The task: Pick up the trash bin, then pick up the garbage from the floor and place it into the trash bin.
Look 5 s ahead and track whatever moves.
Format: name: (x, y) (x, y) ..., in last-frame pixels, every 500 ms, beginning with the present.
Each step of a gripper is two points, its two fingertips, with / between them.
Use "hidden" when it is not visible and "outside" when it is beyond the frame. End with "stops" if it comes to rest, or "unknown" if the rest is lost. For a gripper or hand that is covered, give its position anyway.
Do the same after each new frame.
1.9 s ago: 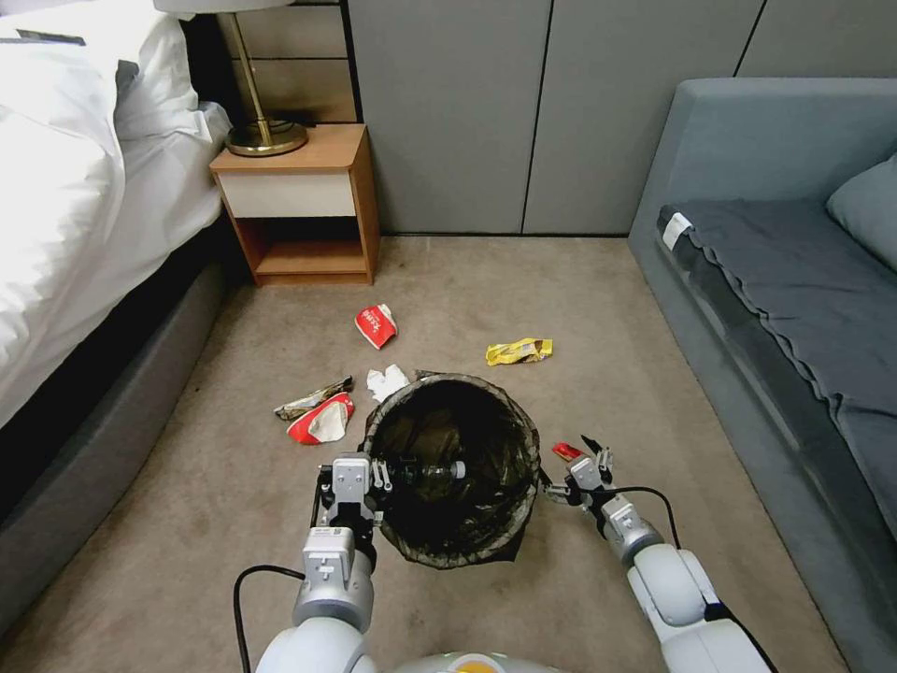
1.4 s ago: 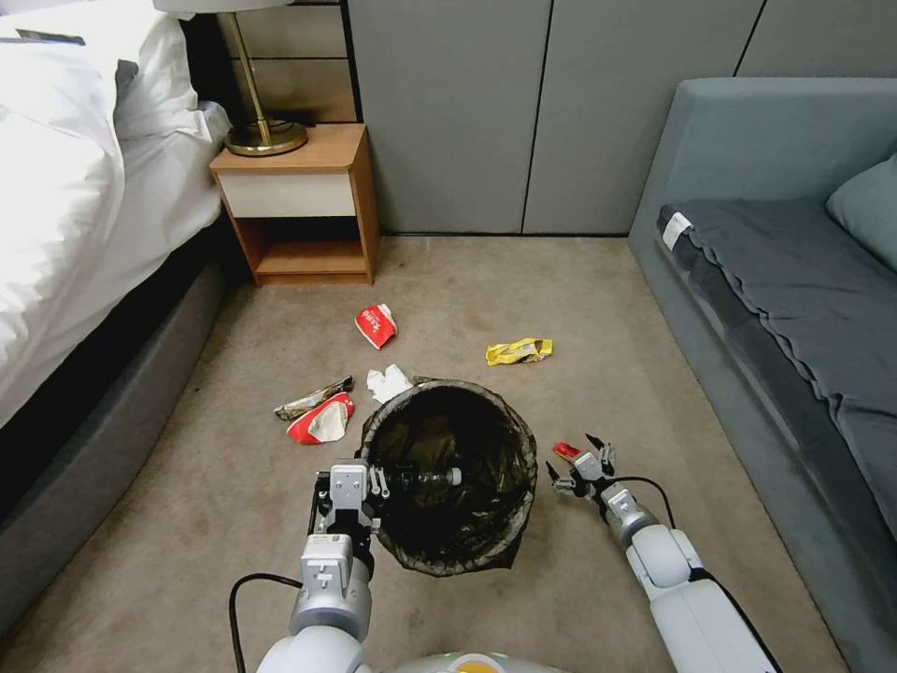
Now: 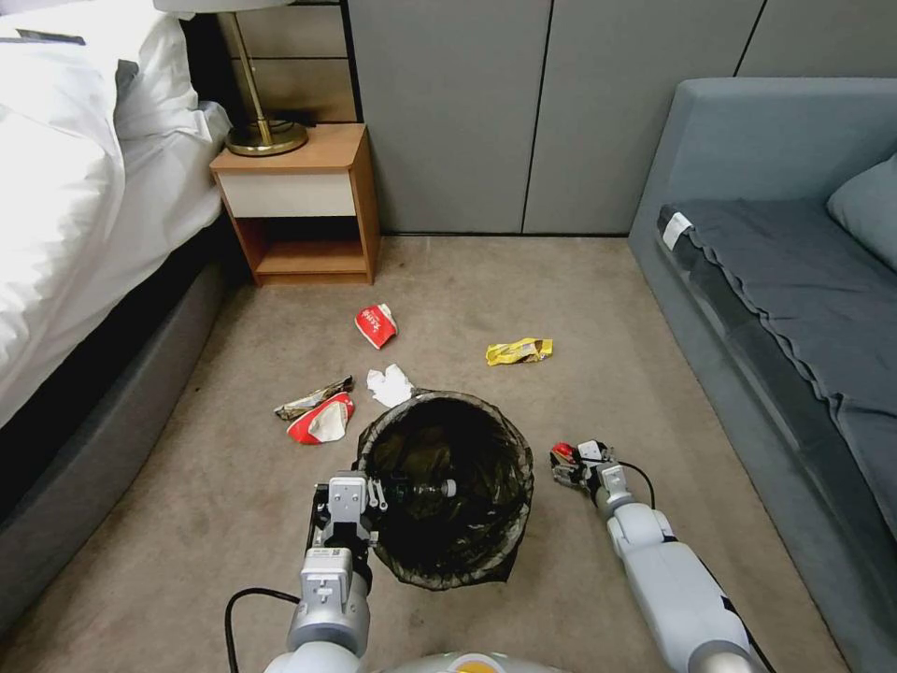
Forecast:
small red wrapper: (568, 454) (567, 455) (570, 459) hidden hidden hidden (438, 457) (445, 469) (439, 507) (439, 510) (432, 508)
robot's right gripper: (594, 442)/(553, 454) (582, 445)/(554, 454) (575, 462)/(568, 464) (583, 475)/(583, 475) (578, 413)/(578, 413) (492, 349)/(491, 349) (414, 460)/(414, 460) (446, 449)/(439, 457) (461, 434)/(424, 470) (485, 396)/(422, 446) (641, 372)/(554, 383)

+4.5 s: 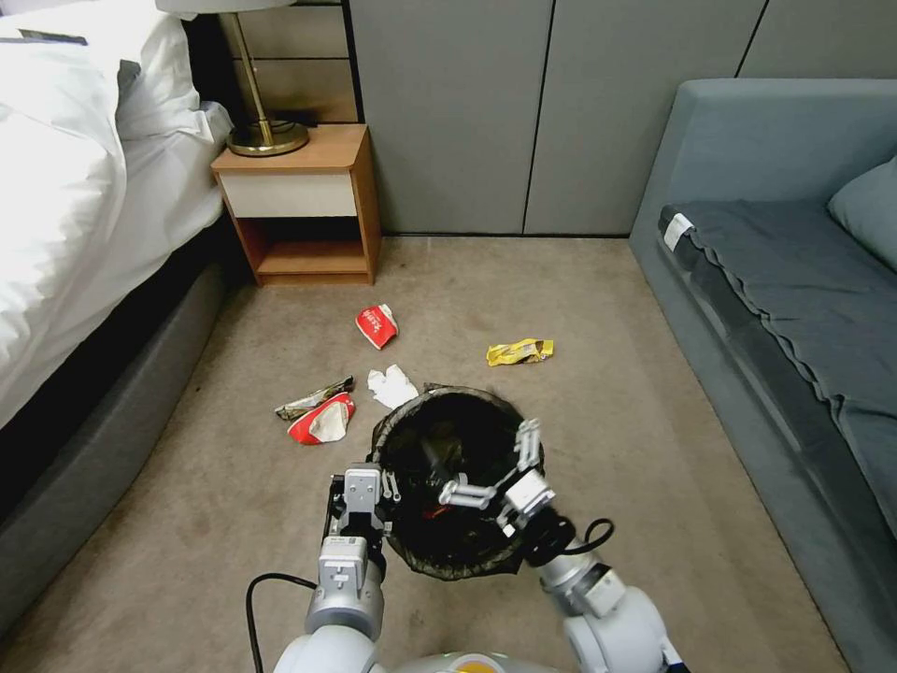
trash bin with black liner: (457, 482) (450, 479) (444, 472) (443, 471) (442, 471) (442, 470) (441, 470) (432, 465) (427, 462) (428, 465) (432, 473)
small red wrapper: (439, 510) (432, 508) (427, 502) (426, 501) (425, 499) (426, 497) (426, 497) (418, 494) (413, 491) (414, 494) (417, 501)
yellow snack wrapper: (520, 352) (520, 352) (520, 352) (520, 356) (525, 394) (536, 447) stops
clear plastic bottle: (423, 482) (417, 480) (413, 474) (412, 473) (411, 471) (411, 470) (411, 472) (403, 467) (398, 464) (399, 467) (402, 474)
robot's left gripper: (380, 444)/(380, 444) (373, 442)/(373, 442) (365, 438)/(365, 438) (364, 436)/(364, 436) (364, 436)/(364, 436) (365, 436)/(365, 436) (366, 437)/(366, 437) (362, 434)/(362, 434) (346, 430)/(347, 430) (349, 434)/(350, 434) (354, 440)/(355, 440)
robot's right gripper: (485, 396)/(422, 446) (641, 372)/(554, 383) (647, 402)/(564, 410) (641, 404)/(560, 411) (643, 404)/(563, 410) (638, 403)/(558, 411) (635, 397)/(555, 407) (645, 364)/(568, 370) (637, 362)/(569, 362) (599, 407)/(543, 410) (589, 429)/(539, 429)

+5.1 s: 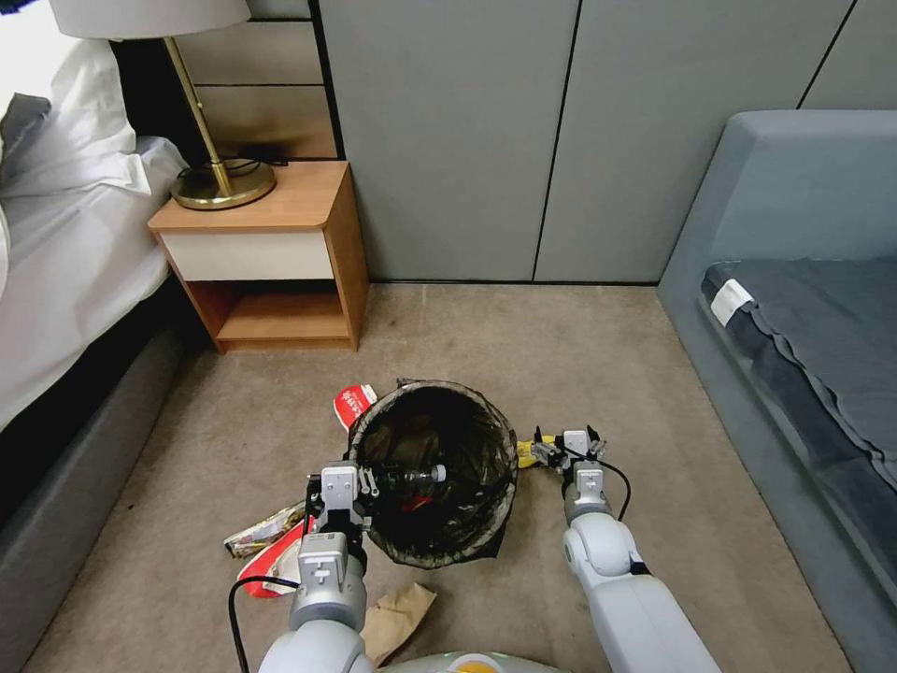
yellow snack wrapper: (538, 451) (538, 451) (539, 450) (539, 449) (540, 447) (540, 442) (539, 437) (537, 434) stops
robot's right gripper: (588, 426)/(539, 426) (584, 444)/(538, 446) (583, 458)/(537, 458) (581, 455)/(536, 457) (580, 452)/(536, 454) (578, 453)/(535, 455) (576, 441)/(536, 445) (569, 435)/(543, 438) (552, 429)/(551, 429) (559, 430)/(536, 433) (558, 419)/(515, 423)

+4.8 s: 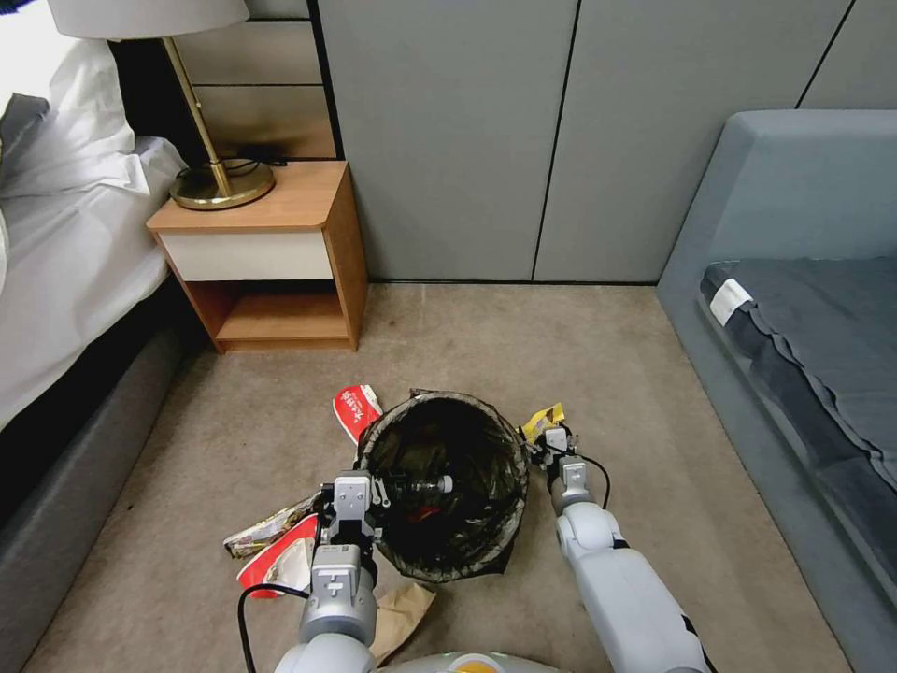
yellow snack wrapper: (535, 429) (535, 429) (537, 428) (544, 428) (544, 428) (544, 422) (527, 335) (498, 368) (466, 435) (457, 449) (470, 473)
robot's right gripper: (560, 423)/(520, 427) (554, 423)/(511, 426) (556, 423)/(515, 424) (551, 432)/(531, 432) (544, 435)/(544, 435) (546, 433)/(546, 433) (542, 353)/(542, 353) (478, 360)/(478, 360) (456, 456)/(456, 456) (472, 462)/(467, 466) (487, 451)/(452, 479)

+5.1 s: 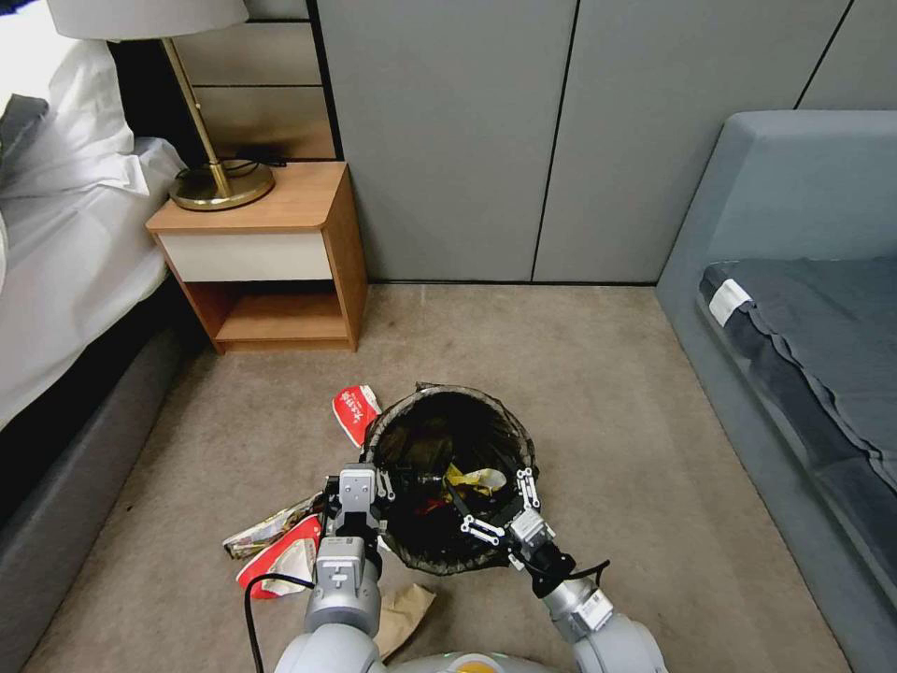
robot's right gripper: (490, 448)/(449, 483) (487, 424)/(427, 476) (622, 383)/(545, 396) (662, 419)/(587, 420) (658, 418)/(583, 420) (656, 416)/(582, 418) (654, 409)/(579, 413) (658, 405)/(583, 406) (663, 401)/(588, 400) stops

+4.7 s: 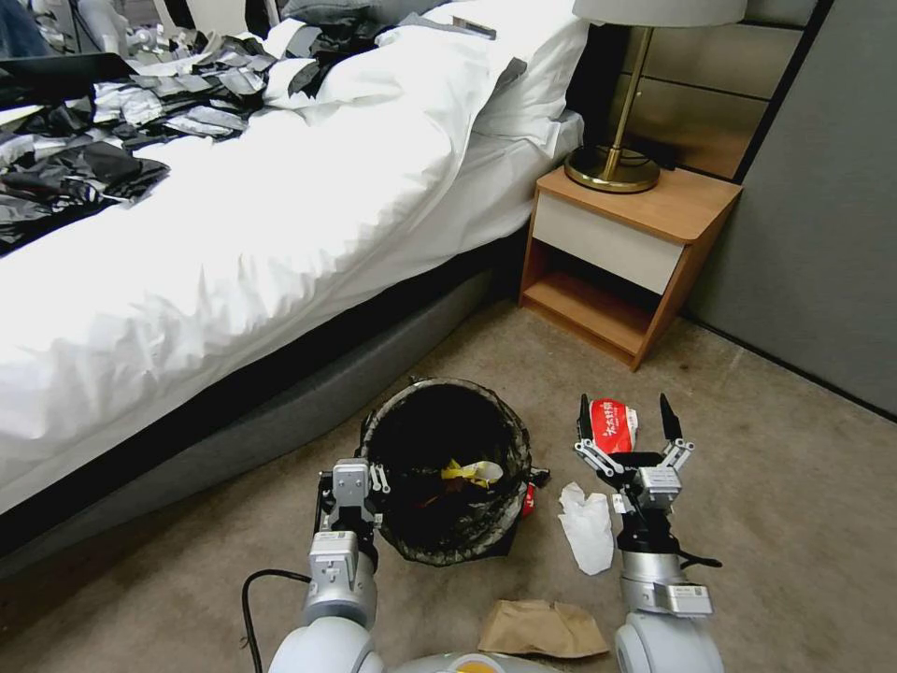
robot's right gripper: (661, 398)/(586, 398) (661, 397)/(586, 398) (661, 398)/(586, 399) (661, 399)/(586, 399) (661, 399)/(586, 400) (656, 400)/(582, 402) (658, 398)/(583, 399) (660, 394)/(585, 395) (668, 383)/(594, 387) (601, 424)/(554, 457) (566, 478)/(538, 526)

